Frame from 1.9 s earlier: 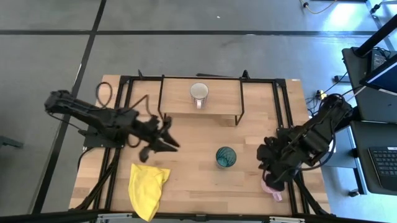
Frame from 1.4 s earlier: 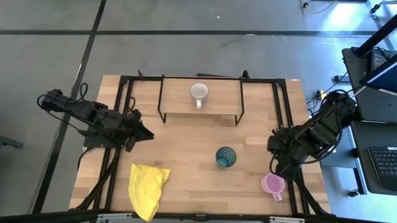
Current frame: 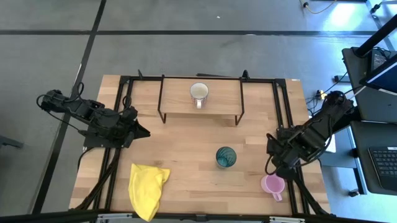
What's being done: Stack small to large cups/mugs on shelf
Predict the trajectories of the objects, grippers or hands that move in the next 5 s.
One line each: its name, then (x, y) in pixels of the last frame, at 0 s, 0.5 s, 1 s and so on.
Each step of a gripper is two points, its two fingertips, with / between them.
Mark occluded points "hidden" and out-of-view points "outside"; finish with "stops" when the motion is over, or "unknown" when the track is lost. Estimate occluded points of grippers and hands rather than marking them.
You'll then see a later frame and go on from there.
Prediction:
pink mug: (273, 185) (273, 185) (273, 185) (273, 185) (273, 185) (272, 185) (268, 175) (253, 148) (232, 112) (227, 101) (226, 97)
robot's right gripper: (280, 164)/(281, 157) (281, 180)/(284, 173) (275, 181)/(279, 174) (278, 178)/(281, 171) (276, 178)/(280, 171) (277, 176)/(278, 174) (276, 174)/(276, 174) (256, 140)/(256, 139) (237, 101)/(238, 100) (237, 93)/(237, 92) (232, 89)/(232, 88)

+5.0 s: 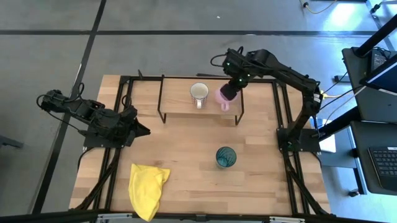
robot's left gripper: (150, 131)/(150, 133) (150, 131)/(151, 133) (150, 131)/(151, 133) (150, 131)/(151, 133) (150, 131)/(150, 133) (150, 131)/(150, 133) (151, 132)/(151, 134) (171, 162)/(170, 165) (175, 166)/(175, 168) stops
robot's right gripper: (232, 89)/(232, 88) (232, 90)/(233, 89) (233, 91)/(234, 91) (231, 92)/(234, 90) (228, 90)/(230, 87) (228, 79)/(230, 76) (229, 102)/(231, 99) (244, 145)/(244, 141) (239, 165)/(240, 164) (239, 157)/(243, 153) (231, 153)/(235, 149)

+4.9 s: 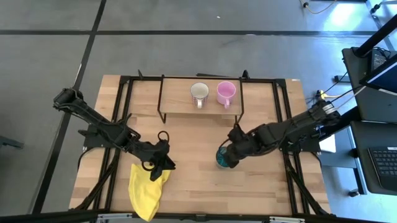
teal tumbler: (226, 157) (225, 159) (215, 161) (202, 160) (194, 160) (190, 160) (190, 160) (189, 159) stops
robot's left gripper: (175, 166)/(175, 169) (175, 166)/(175, 169) (175, 166)/(175, 169) (176, 166)/(175, 168) (177, 162)/(177, 164) (177, 162)/(177, 164) (177, 162)/(177, 164) (177, 162)/(177, 164) (178, 161)/(178, 163) (166, 145)/(167, 147) (169, 144)/(171, 147)
robot's right gripper: (232, 153)/(236, 149) (230, 155)/(234, 152) (218, 154)/(219, 153) (204, 153)/(205, 152) (193, 153)/(194, 152) (192, 154)/(193, 152) (191, 153)/(192, 152) (190, 154)/(191, 150) (189, 151)/(191, 147) (187, 148)/(188, 144) (189, 128)/(191, 124)

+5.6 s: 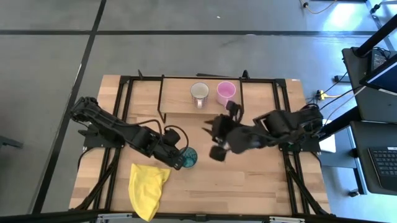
robot's right gripper: (203, 128)/(205, 122) (223, 144)/(225, 138) (236, 150)/(238, 144) (236, 149)/(239, 144) (242, 144)/(245, 138) (231, 171)/(232, 166) (240, 182)/(237, 178) (251, 150)/(249, 146) (263, 135)/(262, 132) (258, 138)/(257, 135) (257, 137)/(256, 134)

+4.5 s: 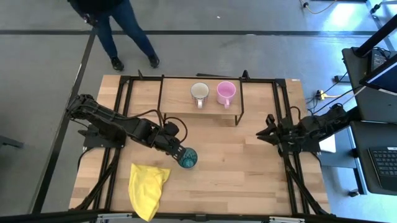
teal tumbler: (187, 157) (187, 157) (187, 157) (189, 159) (185, 161) (180, 146) (175, 118) (170, 90) (166, 91) (171, 87) (173, 87)
robot's left gripper: (176, 146)/(178, 147) (178, 151)/(180, 153) (179, 152)/(181, 154) (180, 153)/(182, 154) (180, 154)/(181, 156) (180, 153)/(180, 153) (167, 104)/(167, 104) (162, 84)/(162, 84) (159, 87)/(159, 87) (163, 80)/(163, 80) (167, 80)/(167, 80)

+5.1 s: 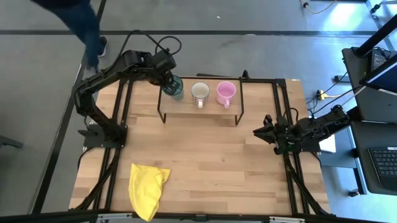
robot's left gripper: (167, 80)/(167, 80) (167, 82)/(167, 82) (167, 82)/(167, 83) (168, 83)/(170, 84) (168, 83)/(170, 84) (176, 78)/(177, 80) (191, 145)/(190, 148) (155, 135)/(154, 137) (147, 139)/(146, 141) (154, 148)/(153, 151) (154, 149)/(153, 151)

